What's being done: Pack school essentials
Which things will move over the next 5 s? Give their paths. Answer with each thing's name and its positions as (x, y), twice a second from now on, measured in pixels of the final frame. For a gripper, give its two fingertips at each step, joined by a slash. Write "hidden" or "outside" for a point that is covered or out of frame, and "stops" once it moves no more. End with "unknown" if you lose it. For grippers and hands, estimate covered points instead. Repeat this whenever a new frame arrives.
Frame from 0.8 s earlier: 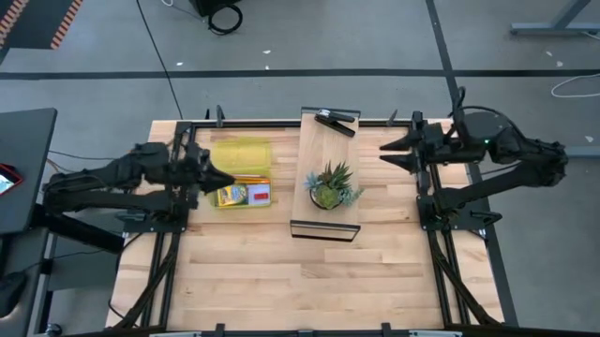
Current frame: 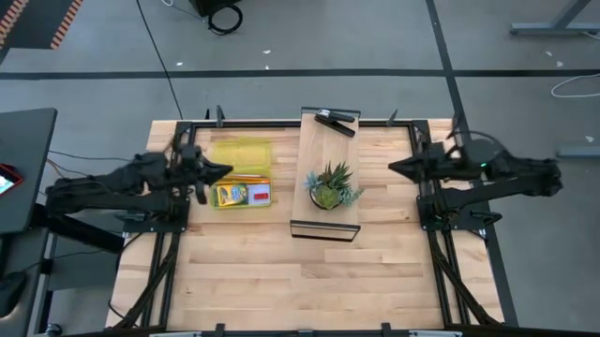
robot's left gripper: (231, 166)/(231, 166) (242, 187)/(242, 187) (235, 186)/(235, 186) (236, 189)/(236, 189) (236, 184)/(236, 185) stops
robot's right gripper: (388, 167)/(388, 167) (369, 178)/(369, 178) (376, 177)/(376, 177) stops

